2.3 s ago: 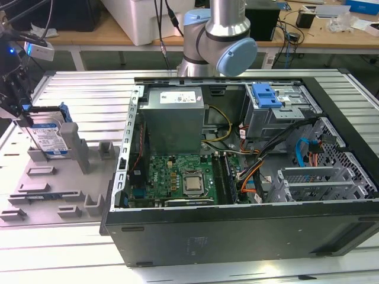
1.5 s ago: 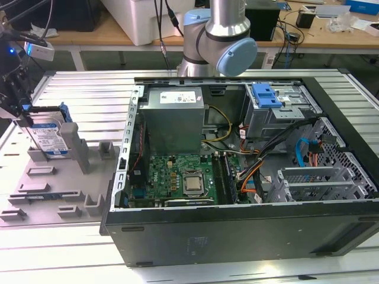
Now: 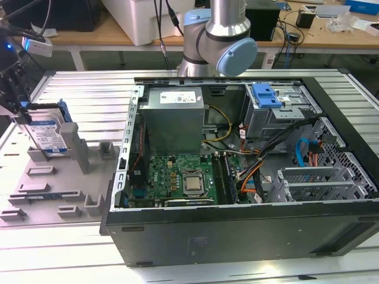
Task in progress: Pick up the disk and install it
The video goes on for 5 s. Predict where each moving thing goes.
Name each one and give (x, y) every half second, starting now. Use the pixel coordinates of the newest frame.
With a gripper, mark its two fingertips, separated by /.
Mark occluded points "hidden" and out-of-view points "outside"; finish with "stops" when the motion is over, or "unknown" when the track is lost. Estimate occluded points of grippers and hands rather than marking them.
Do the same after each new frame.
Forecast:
hard disk in blue caddy: (49, 130) (47, 127) (45, 124) (43, 120) (39, 115) (36, 111) (33, 106) (30, 101) (26, 93) (21, 85) (17, 77)
gripper: (28, 116)/(23, 124) (26, 113)/(22, 121) (24, 109)/(19, 118) (22, 106)/(17, 114) (20, 103)/(15, 111) (16, 97)/(11, 105) (12, 90)/(6, 98) (7, 82)/(0, 90) (1, 74)/outside outside outside

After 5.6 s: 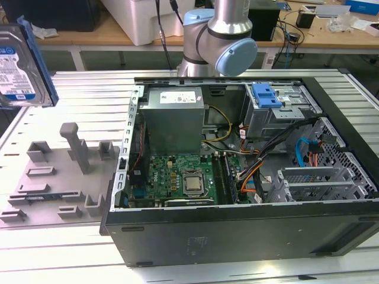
hard disk in blue caddy: (11, 67) (6, 55) (3, 50) (2, 49) (4, 50) (8, 53) (17, 55) (30, 58) (44, 61) (57, 64) (70, 67)
gripper: outside outside outside outside outside outside outside outside (15, 34)/(7, 41) (29, 37)/(22, 45) (43, 40)/(36, 48)

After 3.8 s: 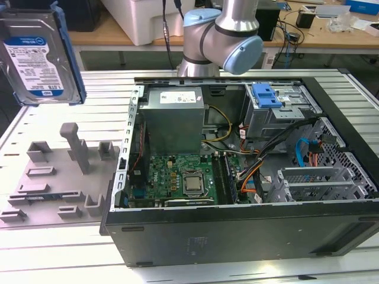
hard disk in blue caddy: (39, 60) (52, 63) (65, 66) (78, 69) (98, 73) (119, 77) (140, 81) (159, 86) (178, 89) (201, 93) (226, 96)
gripper: (8, 33)/outside (24, 36)/(16, 44) (38, 39)/(31, 47) (52, 42)/(45, 50) (68, 45)/(63, 54) (98, 51)/(95, 60) (119, 55)/(117, 64) (141, 58)/(140, 68) (160, 61)/(161, 71) (181, 64)/(183, 75) (208, 67)/(211, 78)

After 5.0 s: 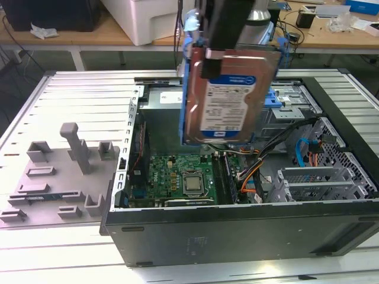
hard disk in blue caddy: (226, 96) (242, 98) (253, 99) (254, 99) (256, 99) (258, 99) (260, 98) stops
gripper: (208, 67)/(211, 78) (230, 68)/(235, 80) (234, 68)/(239, 80) (235, 68)/(241, 80) (235, 69)/(241, 80) (238, 69)/(243, 80) (240, 69)/(246, 80) stops

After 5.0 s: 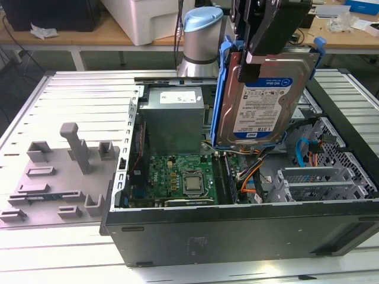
hard disk in blue caddy: (262, 99) (268, 99) (275, 100) (281, 103) (289, 106) (296, 108) (303, 109) (310, 110) (318, 112) (325, 113) (333, 114)
gripper: (241, 69)/(247, 81) (248, 70)/(255, 81) (256, 71)/(263, 83) (263, 73)/(271, 85) (270, 75)/(278, 88) (276, 77)/(284, 90) (283, 79)/(293, 92) (294, 82)/(303, 95) (301, 83)/(312, 96) (309, 83)/(319, 97) (317, 84)/(327, 97)

